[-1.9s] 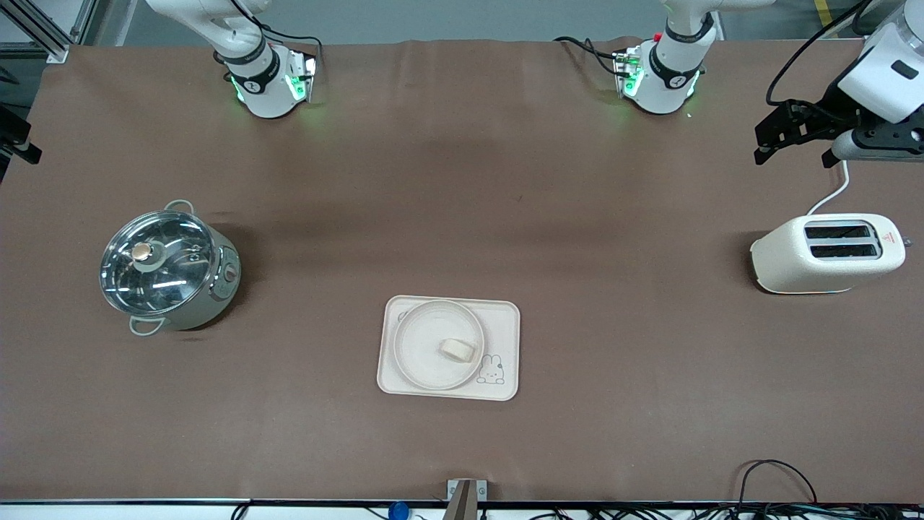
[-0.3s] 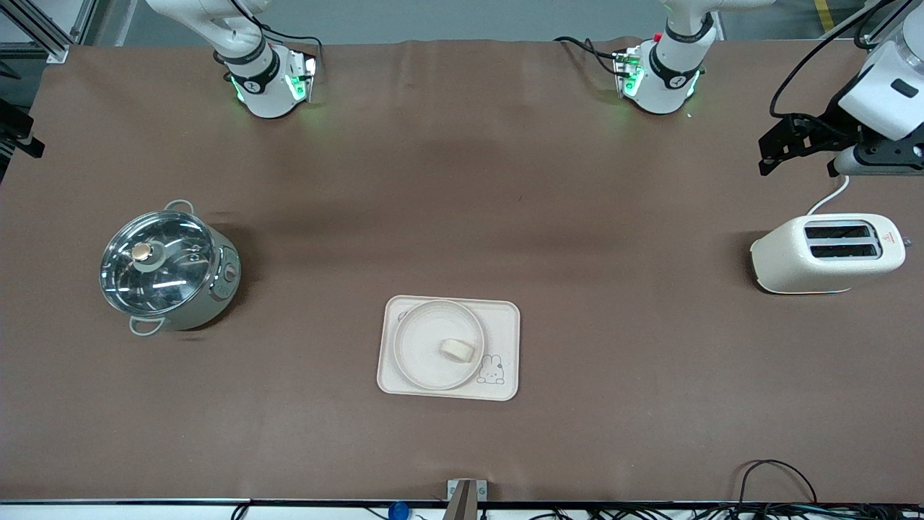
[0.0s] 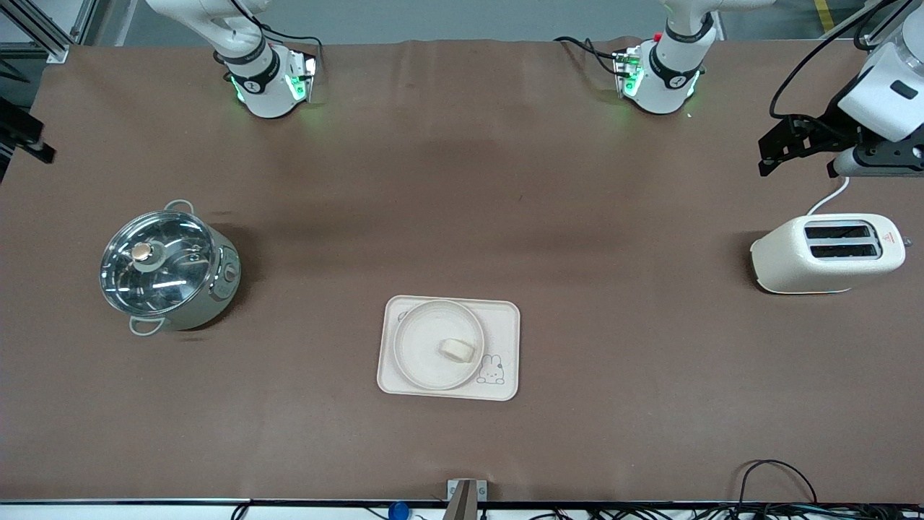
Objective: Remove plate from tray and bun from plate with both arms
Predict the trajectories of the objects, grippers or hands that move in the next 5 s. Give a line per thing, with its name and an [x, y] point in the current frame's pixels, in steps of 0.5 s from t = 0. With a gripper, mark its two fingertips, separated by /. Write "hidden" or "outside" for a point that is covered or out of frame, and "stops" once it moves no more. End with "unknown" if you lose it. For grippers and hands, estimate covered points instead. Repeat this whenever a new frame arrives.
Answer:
round cream plate: [439, 344] [439, 344] [439, 344] [439, 344] [440, 345] [444, 345] [449, 346] [450, 347] [454, 336] [459, 322] [465, 307]
small white bun: [456, 350] [456, 350] [456, 350] [456, 350] [457, 350] [461, 351] [467, 352] [469, 352] [474, 339] [480, 319] [486, 300]
robot's left gripper: [763, 172]/[826, 173] [762, 174]/[825, 175] [761, 175]/[824, 176] [760, 177]/[822, 178] [755, 186]/[817, 188] [740, 205]/[800, 207] [731, 213]/[790, 216] [731, 214]/[790, 217] [731, 214]/[790, 217] [730, 214]/[789, 217] [677, 207]/[734, 204]
robot's right gripper: outside/[55, 160] [240, 289]/[283, 279] [350, 330]/[385, 326] [380, 333]/[411, 329] [385, 337]/[413, 334] [388, 339]/[413, 335] [397, 342]/[412, 340] [399, 343]/[414, 341] [406, 342]/[417, 341] [419, 343]/[421, 343] [422, 315]/[424, 315]

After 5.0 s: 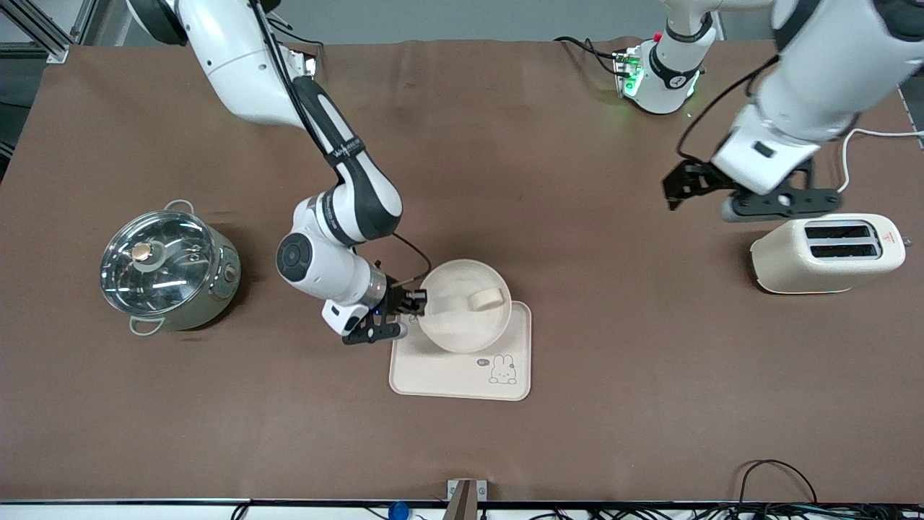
round cream plate: [465, 306] [466, 273] [467, 246] stops
small white bun: [487, 299] [486, 266] [484, 239] hidden hidden hidden hidden hidden hidden hidden hidden
robot's left gripper: [672, 206]/[729, 203] [573, 202]/[622, 188] [536, 231]/[573, 207] [505, 251]/[530, 221] [482, 259]/[498, 226] [476, 259]/[490, 228] [478, 252]/[484, 238] [487, 258]/[489, 254] [585, 306]/[587, 302] [655, 332]/[659, 324] [652, 345]/[667, 317]
robot's right gripper: [422, 313]/[424, 313] [438, 262]/[440, 261] [429, 258]/[431, 257] [411, 263]/[435, 257] [285, 283]/[324, 279] [92, 265]/[146, 262] outside/[38, 153] [5, 164]/[68, 161] [3, 162]/[66, 159] [9, 163]/[72, 159] [12, 163]/[76, 159]

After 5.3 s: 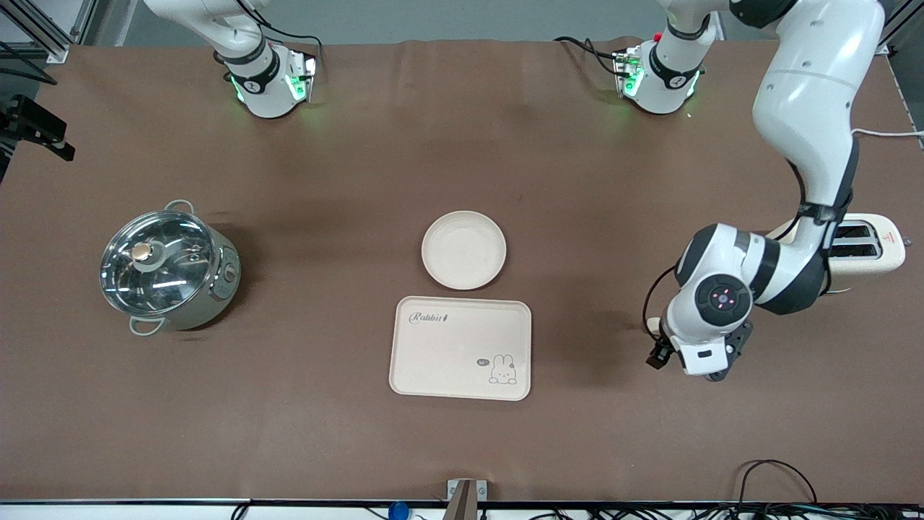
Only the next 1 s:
robot's left gripper: [657, 355]/[678, 320] [727, 334]/[770, 308] [769, 258]/[828, 251]

